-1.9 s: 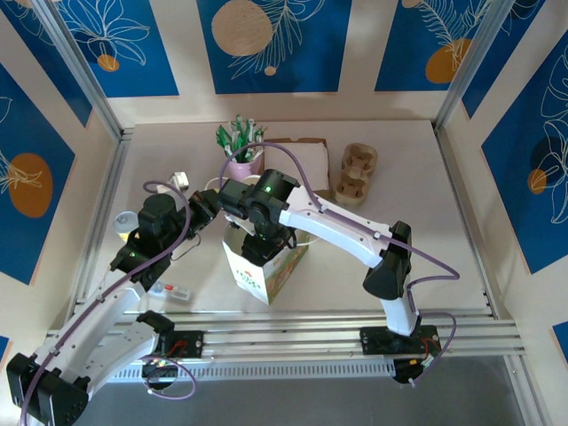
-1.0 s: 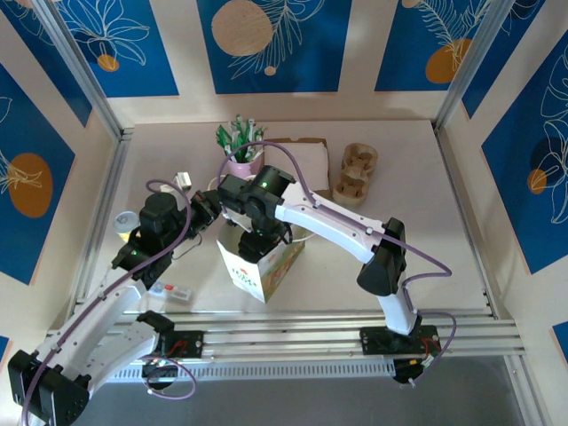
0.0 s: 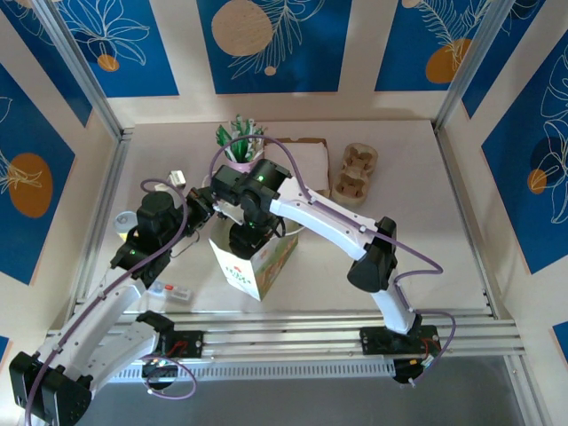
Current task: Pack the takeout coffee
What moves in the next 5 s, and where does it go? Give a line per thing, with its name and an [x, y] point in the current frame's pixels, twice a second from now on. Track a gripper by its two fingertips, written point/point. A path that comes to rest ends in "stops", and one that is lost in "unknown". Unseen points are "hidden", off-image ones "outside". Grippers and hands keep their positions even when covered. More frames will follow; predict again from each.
printed paper bag: [256, 243] [254, 243] [253, 243] [251, 243] [248, 243] [245, 242] [240, 242] [242, 243] [246, 245] [243, 242] [239, 240]
robot's left gripper: [221, 191]/[221, 191] [218, 191]/[218, 191] [218, 192]/[218, 192] [214, 192]/[214, 192] [206, 193]/[206, 193] [196, 190]/[196, 190] [196, 191]/[196, 191] [196, 193]/[196, 193] [200, 192]/[200, 192] stops
robot's right gripper: [248, 254]/[264, 232] [249, 257]/[264, 235] [248, 260]/[264, 239] [245, 261]/[261, 240] [243, 268]/[257, 247] [247, 270]/[262, 248] [232, 264]/[246, 242] [242, 271]/[256, 250] [242, 277]/[257, 257] [231, 265]/[248, 246] [228, 264]/[245, 245]

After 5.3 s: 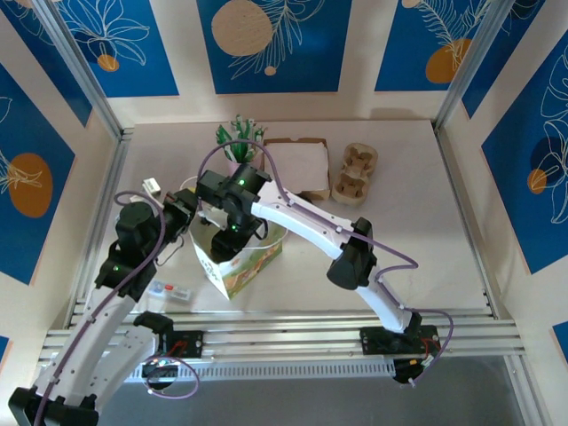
printed paper bag: [237, 239] [248, 241] [264, 243] [258, 243] [253, 244] [251, 245] [249, 247] stops
robot's left gripper: [200, 192]/[200, 192] [203, 200]/[206, 195] [193, 207]/[200, 196] [192, 234]/[202, 224] [186, 246]/[200, 238] [182, 248]/[198, 239] [178, 248]/[195, 240] [177, 249]/[193, 242] [173, 248]/[191, 241] [164, 244]/[186, 237] [163, 244]/[185, 237]
robot's right gripper: [229, 264]/[246, 244] [244, 267]/[261, 247] [259, 264]/[276, 244] [249, 261]/[265, 241] [246, 269]/[262, 249] [246, 276]/[261, 255] [245, 280]/[260, 259] [244, 284]/[260, 263] stops

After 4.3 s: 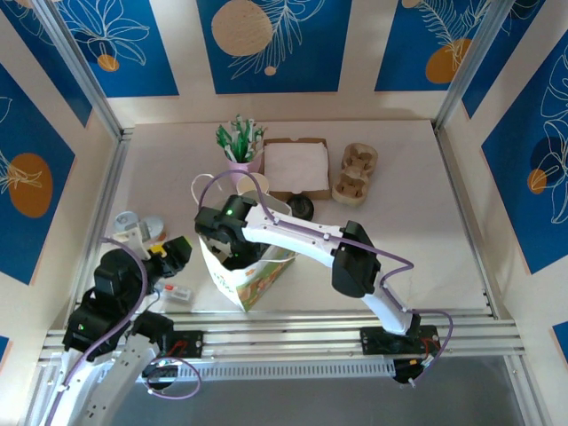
robot's right gripper: [244, 285]/[260, 264] [245, 287]/[261, 266] [244, 287]/[261, 266] [242, 286]/[261, 263] [243, 284]/[264, 258] [241, 280]/[263, 254] [241, 276]/[264, 249] [239, 266]/[262, 239] [237, 259]/[261, 232] [238, 253]/[263, 225] [237, 248]/[263, 220]

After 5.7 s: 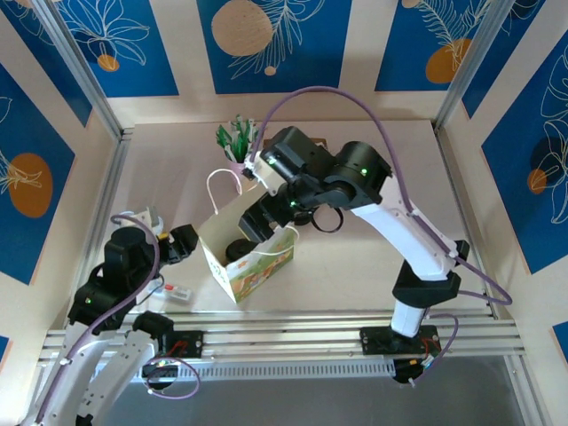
brown paper-wrapped straw: [248, 150] [248, 150] [248, 150] [248, 150] [248, 150] [247, 150] [248, 145] [251, 136] [258, 126] [270, 139] [280, 181]
robot's left gripper: [169, 235]/[193, 228] [151, 209]/[185, 203] [143, 212]/[180, 208] [148, 223]/[184, 219] [152, 222]/[187, 218] stops
robot's right gripper: [249, 225]/[277, 197] [293, 158]/[322, 149] [264, 131]/[281, 130] [252, 142]/[266, 140] [250, 148]/[258, 147] [249, 142]/[249, 142] [249, 140]/[250, 140] [253, 127]/[254, 127] [261, 110]/[262, 109] [288, 120]/[288, 120] [309, 184]/[310, 184]

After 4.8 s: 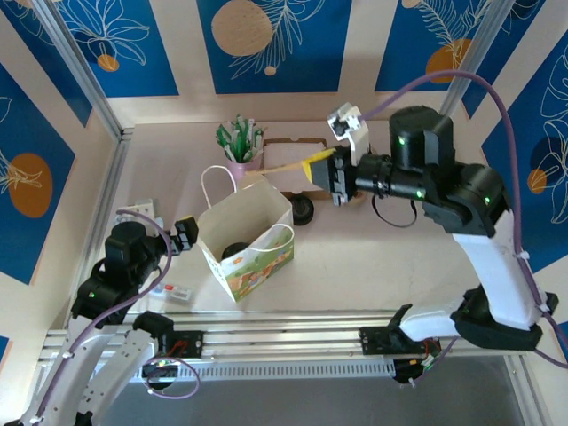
brown paper-wrapped straw: [280, 169] [279, 201] [266, 220] [253, 240] [248, 248] stops
white napkin: [296, 167] [296, 167] [296, 167] [296, 167] [296, 167] [296, 167] [296, 167] [296, 166] [296, 164] [303, 128] [268, 157]
robot's right gripper: [304, 164]/[305, 163] [290, 194]/[290, 194] [261, 204]/[262, 204] [259, 207]/[269, 201] [285, 160]/[307, 154] [291, 169]/[312, 167] [294, 179]/[310, 177] [300, 178]/[306, 177] [302, 169]/[305, 168] [313, 136]/[313, 136] [293, 156]/[293, 156]

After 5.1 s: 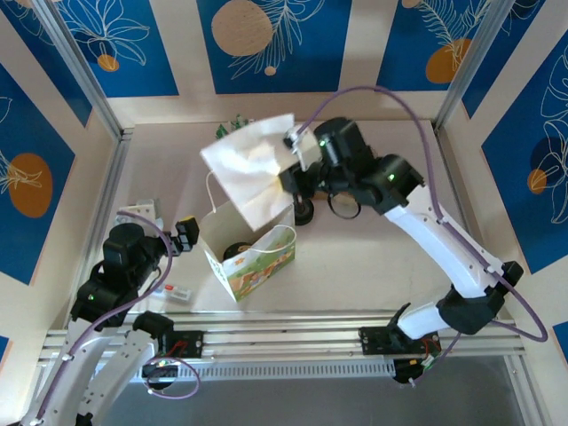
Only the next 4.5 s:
white napkin: [258, 169] [231, 205] [236, 219] stops
robot's left gripper: [157, 219]/[192, 218] [157, 219]/[192, 218] [157, 219]/[192, 218] [156, 219]/[191, 218] [132, 194]/[171, 192] [119, 185]/[157, 172] [132, 204]/[166, 194] [147, 208]/[179, 202] [164, 204]/[195, 204] [162, 201]/[194, 201]
robot's right gripper: [282, 176]/[282, 176] [254, 213]/[254, 213] [256, 221]/[261, 215] [248, 204]/[262, 190] [296, 174]/[322, 163] [378, 181]/[413, 189] [385, 194]/[416, 204] [380, 185]/[410, 190] [374, 201]/[404, 206] [364, 200]/[393, 202]

